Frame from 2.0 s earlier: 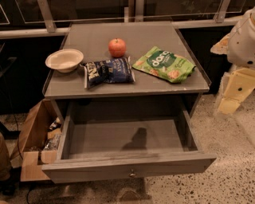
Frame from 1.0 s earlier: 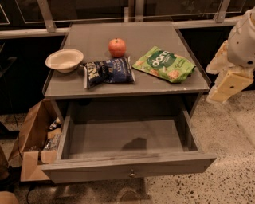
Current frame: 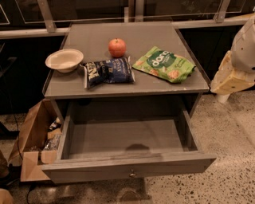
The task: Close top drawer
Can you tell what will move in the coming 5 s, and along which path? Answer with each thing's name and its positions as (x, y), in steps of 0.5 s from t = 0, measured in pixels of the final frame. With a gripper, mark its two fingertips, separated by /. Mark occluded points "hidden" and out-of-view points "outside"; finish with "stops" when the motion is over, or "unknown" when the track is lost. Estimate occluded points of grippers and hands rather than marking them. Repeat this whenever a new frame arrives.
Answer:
robot gripper: (211, 84)/(212, 91) (218, 110)/(219, 117) (224, 137)/(226, 143) (220, 143)/(221, 149) (209, 159)/(211, 164) (203, 164)/(205, 169) (195, 170)/(196, 175) (186, 169)/(188, 174) (178, 169)/(179, 173) stops

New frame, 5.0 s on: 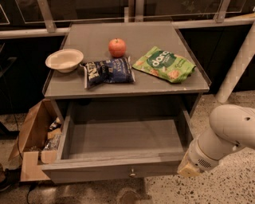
gray wooden drawer: (129, 139) (128, 136) (128, 128) (128, 128) (128, 128) (128, 128) (128, 128) (128, 127) (128, 127) (128, 124) (127, 116)
robot gripper: (178, 169)/(179, 173) (181, 160)/(181, 188) (185, 146)/(182, 195) (181, 156)/(180, 187) (178, 169)/(179, 174) (170, 161)/(171, 165) (163, 152)/(164, 156) (161, 150)/(162, 154) (160, 149)/(161, 153) (162, 144)/(162, 158) (168, 127)/(162, 174)

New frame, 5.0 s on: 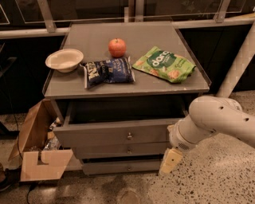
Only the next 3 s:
robot gripper: (168, 127)/(162, 174) (166, 131)/(162, 171) (163, 140)/(160, 162) (157, 139)/(157, 147) (153, 135)/(154, 138) (152, 133)/(153, 137) (153, 131)/(153, 139)

